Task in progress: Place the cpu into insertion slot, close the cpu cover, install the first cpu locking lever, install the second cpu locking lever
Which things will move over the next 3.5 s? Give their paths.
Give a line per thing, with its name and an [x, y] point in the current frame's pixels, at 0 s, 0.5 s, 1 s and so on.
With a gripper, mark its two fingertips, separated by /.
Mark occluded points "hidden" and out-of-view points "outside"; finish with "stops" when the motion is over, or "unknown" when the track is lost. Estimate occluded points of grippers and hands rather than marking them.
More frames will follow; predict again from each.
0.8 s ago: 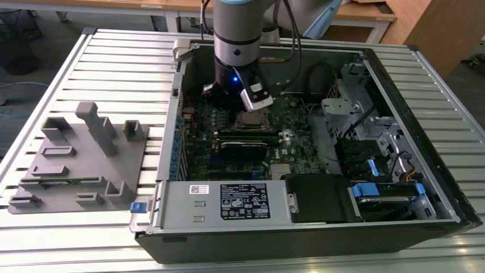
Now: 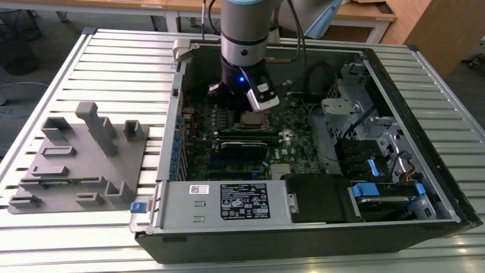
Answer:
gripper: [238, 126]/[237, 126] [243, 126]/[242, 126] [248, 126]/[248, 126] [253, 126]/[253, 126] [253, 123]/[253, 123] stops

